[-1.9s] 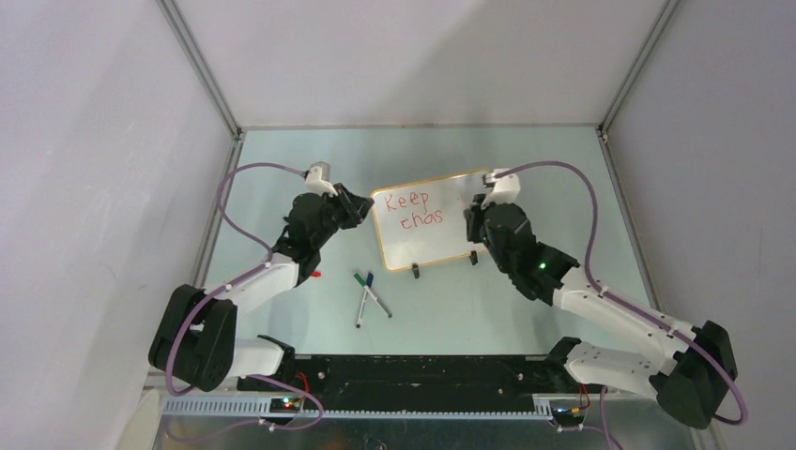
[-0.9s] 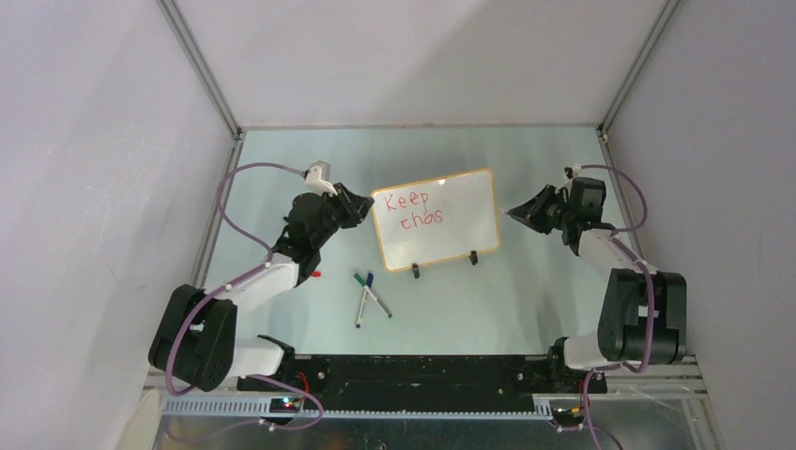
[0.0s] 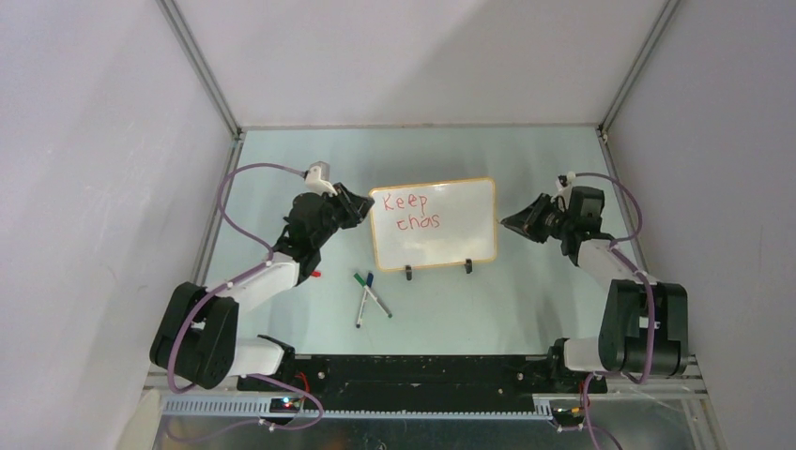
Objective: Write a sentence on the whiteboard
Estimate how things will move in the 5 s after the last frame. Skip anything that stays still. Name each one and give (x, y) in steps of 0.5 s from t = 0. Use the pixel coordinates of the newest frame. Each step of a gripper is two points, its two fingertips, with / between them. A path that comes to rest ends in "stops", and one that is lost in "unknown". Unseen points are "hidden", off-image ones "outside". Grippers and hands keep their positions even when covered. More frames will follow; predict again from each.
red marker: (504, 223) (528, 213) (486, 217) (452, 224) (451, 218) stops
robot's right gripper: (503, 221)/(504, 222) (527, 212)/(529, 213) (481, 217)/(483, 217) (450, 221)/(452, 220) stops

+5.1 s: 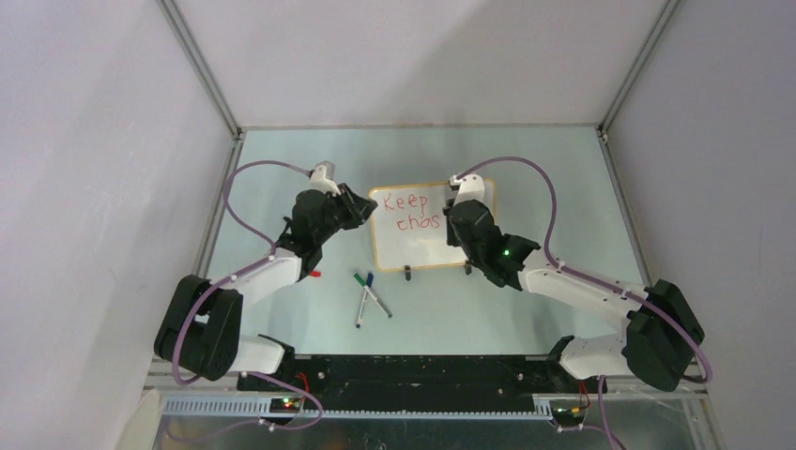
robot's right gripper: (450, 219)/(453, 219) (450, 219)/(453, 218) (451, 221)/(453, 220) (450, 219)/(453, 218) (450, 224)/(452, 223) (450, 225)/(452, 224) (451, 225)/(453, 224) (450, 226)/(452, 225) (453, 232)/(455, 231) (456, 230)/(458, 229) (467, 231)/(470, 231)

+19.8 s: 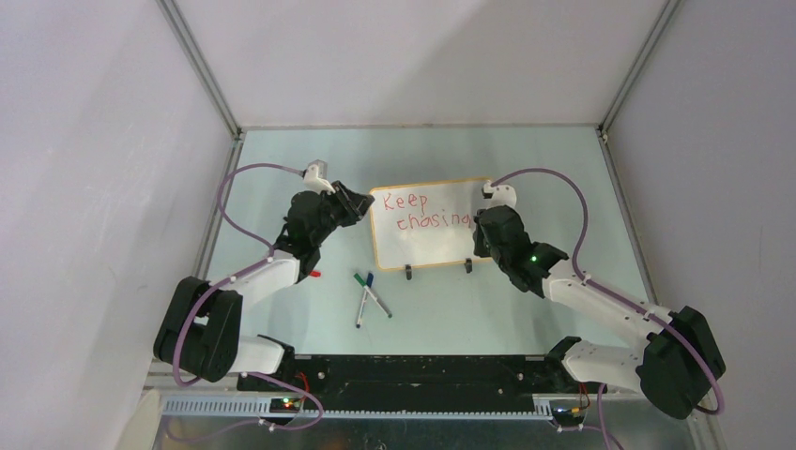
red marker: (478, 223) (474, 225) (471, 225) (465, 227) (456, 230) (446, 233) (439, 235) (433, 238) (427, 242) (422, 249) (420, 252)
robot's left gripper: (367, 198)/(371, 197) (367, 199)/(371, 197) (367, 199)/(371, 197) (361, 197)/(370, 195) (347, 202)/(370, 194) (320, 208)/(342, 193) (314, 214)/(335, 198) (332, 211)/(352, 199) (355, 202)/(369, 196) (365, 200)/(374, 196) (368, 200)/(374, 198)
robot's right gripper: (476, 234)/(479, 234) (473, 237)/(475, 237) (468, 235)/(471, 235) (462, 227)/(464, 227) (445, 233)/(448, 232) (441, 232)/(444, 231) (440, 233)/(442, 232) (431, 242)/(433, 241) (427, 246)/(429, 245) (423, 251)/(425, 250) (420, 255)/(422, 254)

